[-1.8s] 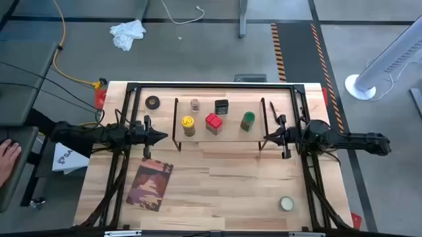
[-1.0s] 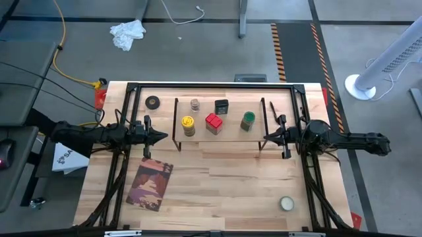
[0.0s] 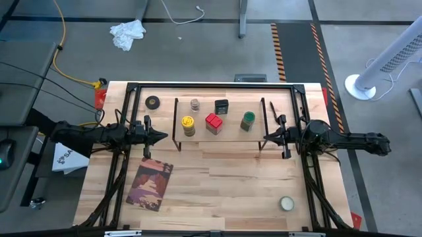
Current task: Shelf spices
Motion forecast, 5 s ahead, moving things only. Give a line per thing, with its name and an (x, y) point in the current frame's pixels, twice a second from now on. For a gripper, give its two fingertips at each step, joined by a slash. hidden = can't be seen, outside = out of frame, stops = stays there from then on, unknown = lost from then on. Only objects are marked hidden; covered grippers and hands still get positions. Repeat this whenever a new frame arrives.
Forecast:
robot's left gripper: (168, 136)/(168, 136) (168, 136)/(168, 136) (168, 136)/(168, 136) (168, 136)/(168, 136) (168, 136)/(168, 136) (155, 126)/(155, 126) (165, 111)/(165, 111) (169, 94)/(169, 94) (179, 94)/(179, 94) (184, 98)/(184, 98) (184, 97)/(184, 97)
robot's right gripper: (263, 137)/(263, 137) (263, 137)/(263, 137) (266, 135)/(266, 135) (278, 131)/(278, 131) (258, 139)/(258, 139) (250, 138)/(250, 138) (264, 152)/(264, 152) (260, 151)/(260, 151) (259, 149)/(259, 149) stops

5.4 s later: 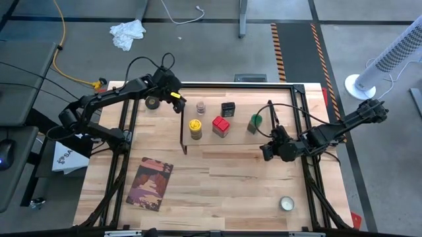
wooden shelf with black frame: (227, 125) (229, 128) (229, 128) (231, 132) (232, 138) (233, 143) (235, 145) (235, 147) (231, 144) (226, 140) (226, 140)
yellow-lidded spice jar: (195, 129) (197, 136) (197, 136) (203, 143) (210, 157) (218, 167) (222, 171) (225, 174) (224, 170) (224, 167) (224, 167)
red-lidded spice container: (221, 126) (223, 132) (223, 132) (226, 135) (231, 142) (235, 148) (238, 151) (239, 152) (235, 148) (231, 143) (231, 143)
green-lidded spice jar: (255, 124) (256, 126) (256, 126) (258, 125) (259, 125) (260, 126) (261, 127) (260, 126) (250, 119) (241, 113) (241, 113)
black spice tin: (228, 109) (228, 113) (228, 113) (229, 116) (228, 123) (228, 129) (229, 132) (229, 134) (222, 131) (216, 128) (216, 128)
small clear shaker: (201, 108) (200, 115) (200, 115) (202, 120) (202, 133) (203, 145) (205, 149) (206, 153) (203, 153) (199, 153) (199, 153)
robot's left gripper: (186, 102)/(186, 102) (183, 112)/(183, 112) (184, 112)/(184, 112) (185, 119)/(185, 119) (181, 140)/(181, 140) (192, 153)/(192, 153) (193, 150)/(193, 150) (193, 149)/(193, 149) (189, 159)/(189, 159) (195, 153)/(195, 153) (196, 151)/(196, 151)
robot's right gripper: (260, 148)/(260, 148) (271, 154)/(271, 154) (278, 146)/(278, 146) (281, 141)/(281, 141) (281, 131)/(281, 131) (270, 121)/(270, 121) (281, 136)/(281, 136) (280, 136)/(280, 136) (268, 124)/(268, 124) (246, 110)/(246, 110) (263, 115)/(263, 115)

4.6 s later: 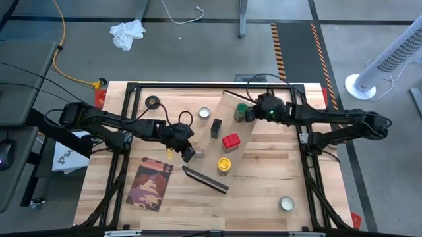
yellow-lidded spice jar: (224, 167) (224, 167) (226, 165) (232, 164) (236, 164) stops
green-lidded spice jar: (241, 113) (241, 113) (238, 110) (233, 108) stops
small clear shaker: (199, 153) (199, 153) (202, 153) (208, 154) (212, 156) stops
robot's left gripper: (196, 153)/(196, 153) (196, 149)/(196, 149) (197, 147)/(197, 147) (202, 150)/(202, 150) (199, 147)/(199, 147) (192, 109)/(192, 109) (185, 79)/(186, 81) (208, 90)/(208, 104) (225, 76)/(225, 91) (202, 96)/(214, 105) (205, 117)/(219, 122)
robot's right gripper: (246, 107)/(246, 107) (265, 121)/(265, 121) (256, 115)/(256, 115) (247, 105)/(247, 105) (259, 94)/(259, 94) (281, 91)/(281, 91) (275, 88)/(275, 88) (265, 91)/(265, 91) (265, 92)/(265, 92) (269, 91)/(269, 91) (269, 92)/(269, 92)

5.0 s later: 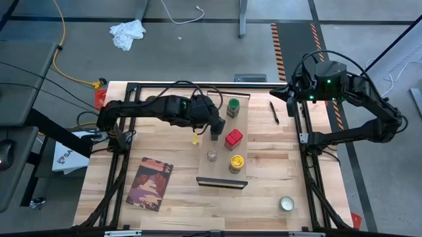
black spice tin: (214, 130) (214, 130) (214, 130) hidden hidden hidden (175, 149) stops
robot's left gripper: (205, 117)/(219, 122) (205, 119)/(219, 124) (207, 125)/(221, 128) (209, 127)/(221, 129) (189, 112)/(193, 115) (162, 131)/(167, 135) (173, 141)/(178, 144) (173, 143)/(183, 148) (177, 122)/(189, 129) (180, 109)/(193, 116) (181, 110)/(194, 117)
robot's right gripper: (269, 92)/(269, 92) (269, 93)/(269, 93) (269, 93)/(269, 93) (269, 93)/(269, 93) (269, 93)/(269, 93) (269, 92)/(269, 92) (263, 93)/(263, 93) (264, 92)/(264, 92) (252, 102)/(254, 96) (230, 104)/(237, 93) (228, 109)/(235, 99)

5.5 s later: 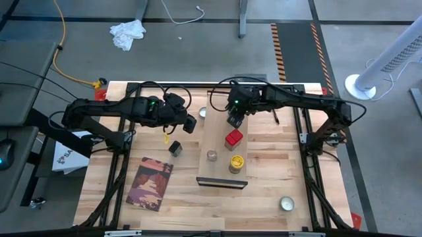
red-lidded spice container: (233, 140) (233, 140) (233, 140) (233, 140) (233, 140) (233, 140) (233, 140) (233, 140) (234, 139) (240, 137) (270, 138)
robot's right gripper: (233, 113)/(237, 106) (265, 125)/(269, 119) (268, 168)/(274, 162) (264, 171)/(270, 164) (269, 179)/(275, 167) (264, 159)/(266, 143) (243, 141)/(237, 125) (237, 145)/(229, 131) (236, 146)/(228, 133) (247, 138)/(244, 130) (274, 148)/(277, 140)

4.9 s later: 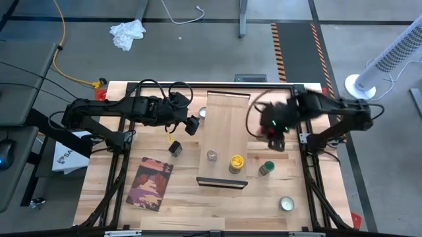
yellow-lidded spice jar: (236, 164) (236, 164) (236, 164) (236, 164) (236, 164) (236, 164) (244, 156) (264, 137) (272, 132) (272, 137) (269, 138)
red-lidded spice container: (266, 132) (285, 159) (283, 162) (283, 162) hidden hidden hidden (283, 162) stops
robot's left gripper: (188, 109)/(199, 118) (188, 108)/(199, 116) (187, 107)/(199, 115) (188, 105)/(199, 114) (189, 104)/(200, 115) (189, 106)/(200, 116) (189, 104)/(199, 114) (188, 102)/(199, 112) (186, 95)/(197, 105) stops
robot's right gripper: (268, 139)/(269, 130) (287, 164)/(292, 159) (280, 168)/(289, 160) (282, 151)/(291, 139) (248, 162)/(253, 145) (241, 173)/(244, 156) (231, 173)/(234, 157) (253, 143)/(257, 134) (271, 132)/(279, 130) (267, 133)/(275, 133) (264, 132)/(275, 129)

